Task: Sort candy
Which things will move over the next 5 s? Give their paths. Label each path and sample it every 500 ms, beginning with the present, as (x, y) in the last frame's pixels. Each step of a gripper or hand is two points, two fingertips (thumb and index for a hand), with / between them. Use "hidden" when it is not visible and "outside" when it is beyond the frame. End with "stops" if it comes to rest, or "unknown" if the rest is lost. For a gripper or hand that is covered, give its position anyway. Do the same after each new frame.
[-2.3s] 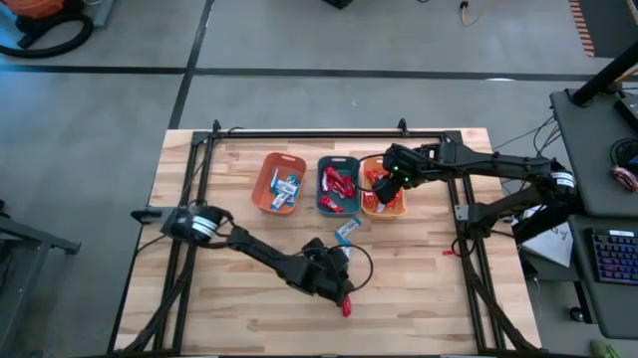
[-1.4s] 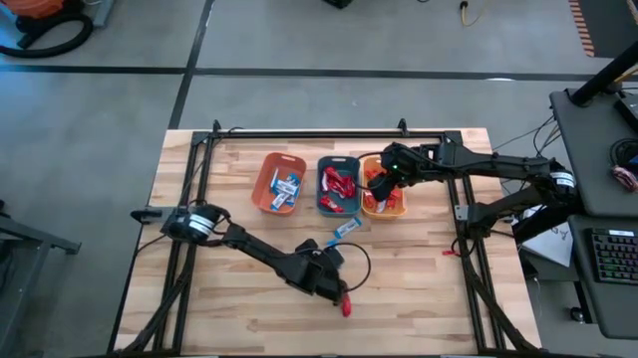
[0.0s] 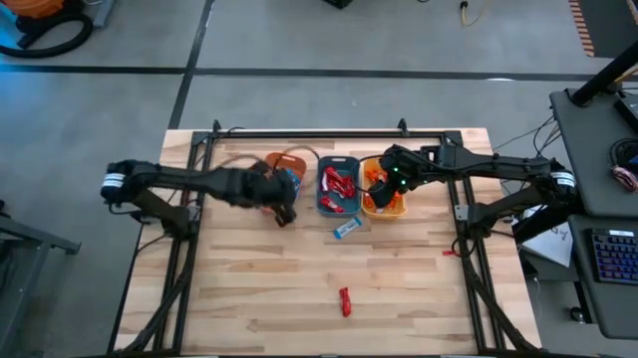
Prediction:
red wrapped candy: (345, 302) (345, 302) (345, 302) (345, 302) hidden hidden (340, 307) (340, 308) (340, 308) (331, 278) hidden
robot's left gripper: (284, 194)/(284, 194) (274, 183)/(275, 183) (273, 186)/(277, 193) (280, 198)/(282, 206) (273, 206)/(275, 215) (274, 207)/(276, 216) (274, 208)/(276, 216) (280, 212)/(283, 221) stops
robot's right gripper: (374, 192)/(382, 185) (368, 206)/(376, 200) (370, 247)/(378, 242) (356, 308)/(368, 304) (343, 308)/(354, 303) (342, 309)/(343, 308) (340, 296)/(340, 296) (335, 302)/(342, 299) (333, 306)/(340, 304) (331, 298)/(331, 298) (332, 203)/(333, 202)

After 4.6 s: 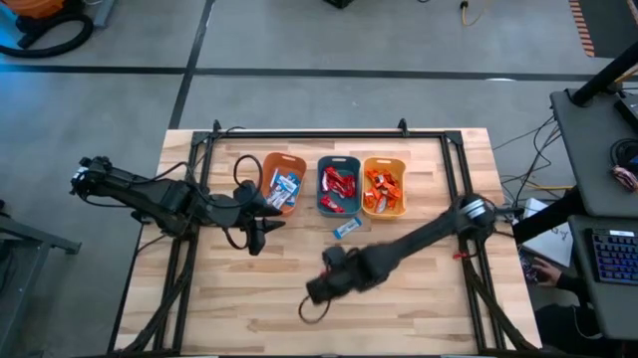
red wrapped candy: (329, 271) hidden hidden hidden hidden hidden (337, 187) stops
human hand: (533, 267)/(532, 259) (533, 267)/(532, 259) (533, 268)/(532, 259) (533, 268)/(532, 259) (533, 271)/(531, 261) (530, 283)/(525, 268) outside outside outside outside outside
robot's left gripper: (282, 214)/(285, 223) (282, 214)/(285, 222) (282, 213)/(285, 220) (284, 212)/(287, 220) (284, 206)/(287, 213) (277, 207)/(281, 214) (280, 233)/(282, 242) (284, 241)/(286, 250) (297, 251)/(298, 260) stops
robot's right gripper: (328, 286)/(328, 286) (333, 190)/(336, 189) (330, 181)/(340, 176) (316, 194)/(326, 188) (316, 199)/(325, 191) (321, 226)/(329, 218) (354, 251)/(363, 242) (360, 266)/(364, 261) (341, 256)/(342, 256) (344, 241)/(344, 241) (345, 227)/(345, 227)

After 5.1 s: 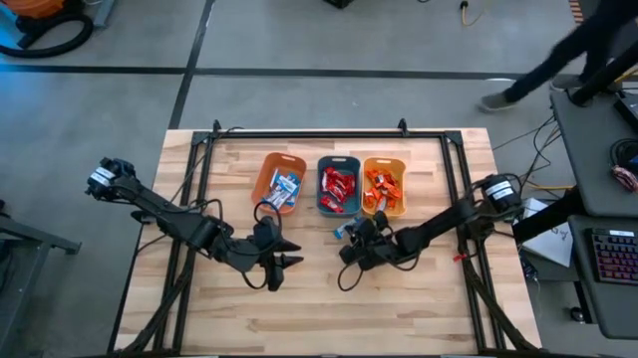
blue and white candy bar: (348, 228) (346, 233) (344, 234) (344, 235) (337, 252) (332, 266) (334, 265) (335, 264) (336, 266) (332, 261) (311, 237)
robot's left gripper: (300, 249)/(303, 258) (301, 246)/(303, 254) (301, 245)/(303, 253) (301, 245)/(303, 253) (300, 244)/(303, 253) (309, 249)/(312, 259) (322, 260)/(327, 275) (329, 263)/(336, 277) (331, 262)/(336, 272) (328, 262)/(329, 264) (312, 240)/(313, 242)
robot's right gripper: (345, 227)/(345, 227) (345, 238)/(345, 238) (335, 243)/(336, 243) (339, 232)/(339, 232) (329, 260)/(329, 260) (349, 265)/(349, 265) (369, 256)/(369, 256) (369, 253)/(370, 253) stops

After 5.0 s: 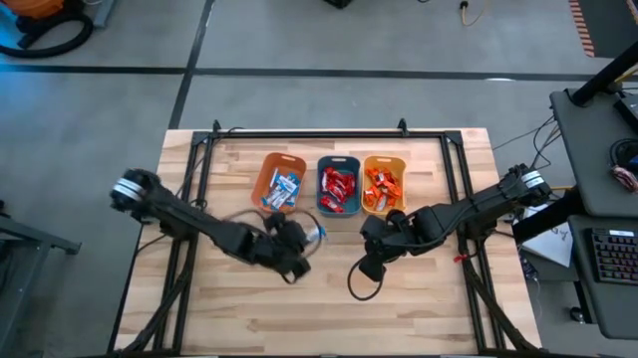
blue and white candy bar: (311, 237) (283, 177) (281, 175) (285, 184) stops
robot's left gripper: (312, 240)/(313, 242) (279, 177)/(281, 178) (275, 172)/(280, 175) (277, 180)/(282, 188) (246, 177)/(246, 186) (230, 168)/(232, 176) (230, 175)/(233, 182) (241, 189)/(245, 195) stops
robot's right gripper: (369, 249)/(369, 248) (359, 244)/(359, 244) (356, 243)/(356, 243) (356, 239)/(356, 239) (328, 212)/(328, 212) (349, 182)/(349, 182) (378, 188)/(378, 188) (394, 187)/(394, 187) (404, 190)/(404, 190) (408, 216)/(408, 216) (410, 216)/(410, 216)

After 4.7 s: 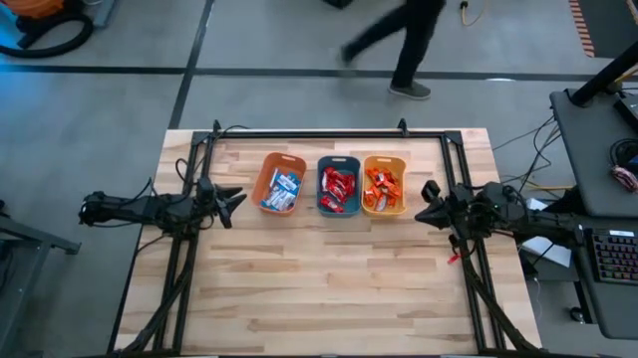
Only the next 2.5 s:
robot's right gripper: (411, 219)/(410, 219) (406, 207)/(406, 207) (402, 209)/(402, 209) stops

